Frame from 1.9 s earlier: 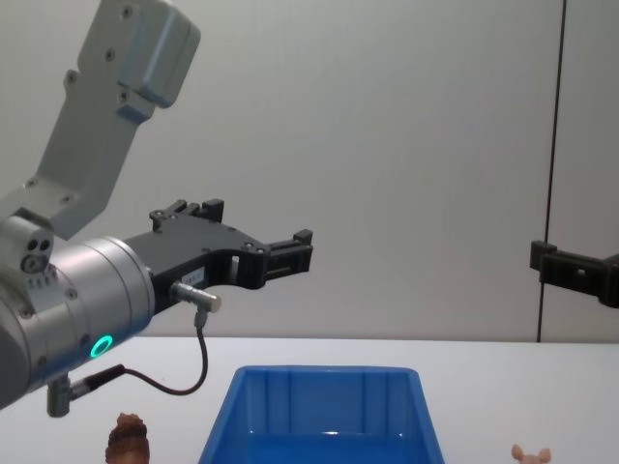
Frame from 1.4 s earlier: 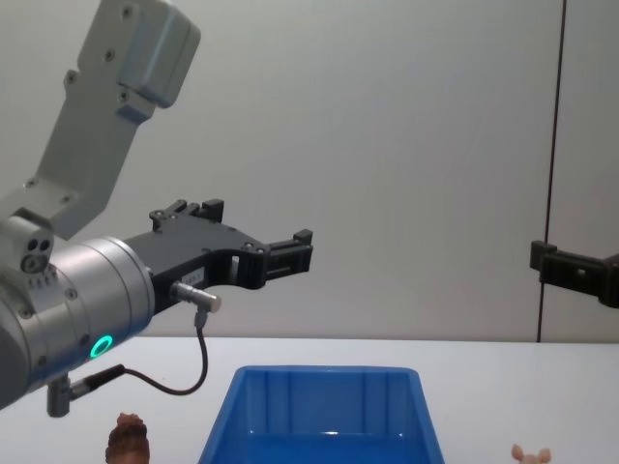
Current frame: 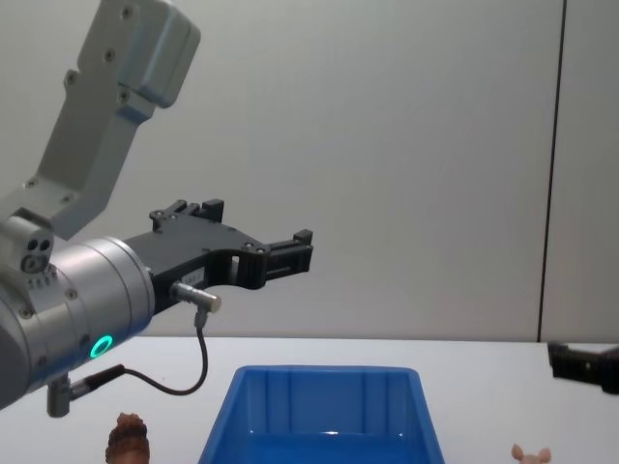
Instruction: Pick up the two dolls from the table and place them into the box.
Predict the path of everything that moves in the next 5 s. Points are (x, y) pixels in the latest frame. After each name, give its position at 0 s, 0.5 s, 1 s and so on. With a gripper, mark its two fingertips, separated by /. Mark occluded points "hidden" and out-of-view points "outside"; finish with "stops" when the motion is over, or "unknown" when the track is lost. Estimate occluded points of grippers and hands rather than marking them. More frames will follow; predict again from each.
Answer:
blue toy figure: hidden hidden hidden hidden hidden hidden hidden hidden (433, 371) (351, 415) (306, 444)
robot's right gripper: (551, 357)/outside (553, 409)/outside (569, 450)/outside outside outside outside (584, 398)/(601, 394) (514, 321)/(528, 318) (401, 359)/(414, 354) (324, 398)/(352, 384) (324, 398)/(386, 370)

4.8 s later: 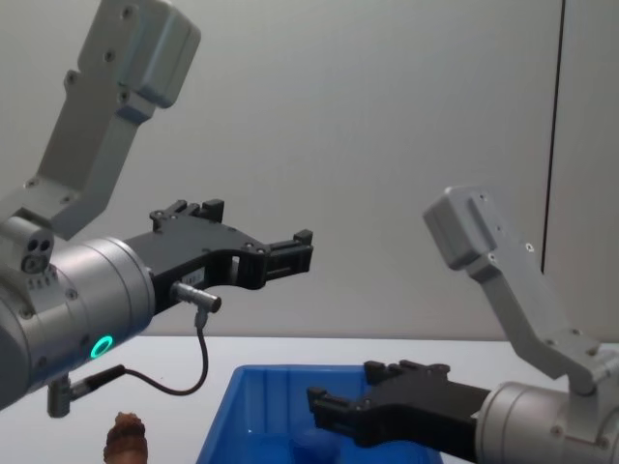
blue toy figure: (317, 442) (290, 448) (291, 448) (291, 448) (291, 448) (291, 448) (291, 448) (291, 448) (291, 448) hidden hidden
pink toy pig: hidden (532, 458) (532, 458) hidden (532, 458) (532, 458) (533, 457) (528, 428) (520, 381) hidden hidden
robot's right gripper: (313, 403)/(361, 379) (368, 383)/(445, 356) (460, 380)/(544, 358) (506, 422)/(597, 399) outside/(599, 446) outside outside outside (506, 419)/(541, 413) (450, 371)/(484, 365) (347, 396)/(387, 383)

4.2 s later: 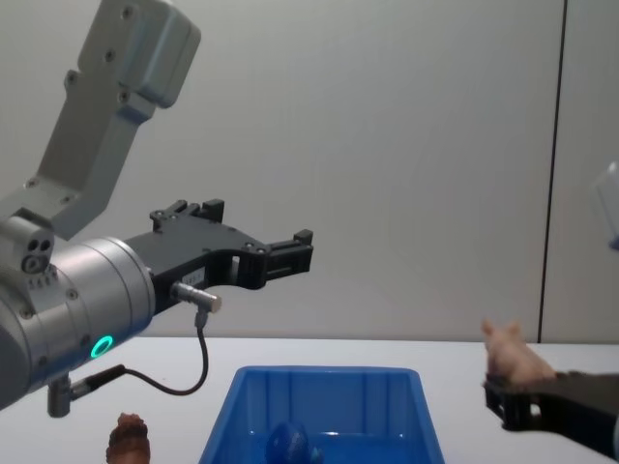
robot's left gripper: (216, 208)/(298, 237) (216, 208)/(298, 237) (216, 208)/(298, 237) (216, 208)/(298, 237) (216, 208)/(298, 237) (216, 208)/(298, 237) (211, 214)/(293, 241) (158, 255)/(241, 275) (102, 306)/(184, 318) (78, 355)/(159, 362) (76, 398)/(154, 399)
robot's right gripper: (490, 387)/(525, 382) (413, 373)/(446, 366) (293, 424)/(349, 403) (268, 424)/(352, 389) (365, 363)/(450, 338) (472, 335)/(561, 318) (510, 327)/(600, 313) (521, 325)/(613, 311) stops

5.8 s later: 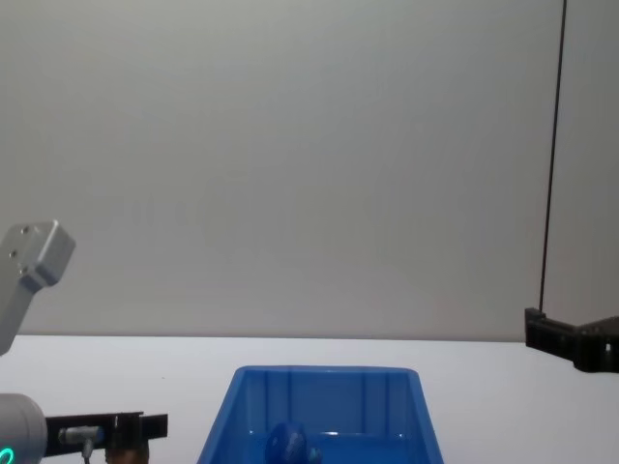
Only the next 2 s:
brown toy lion: (128, 444) (133, 430) (155, 381) (215, 362) (284, 411)
robot's left gripper: (109, 425)/(158, 423) (126, 411)/(155, 410) (148, 330)/(176, 333) (211, 263)/(238, 268) (284, 242)/(324, 246)

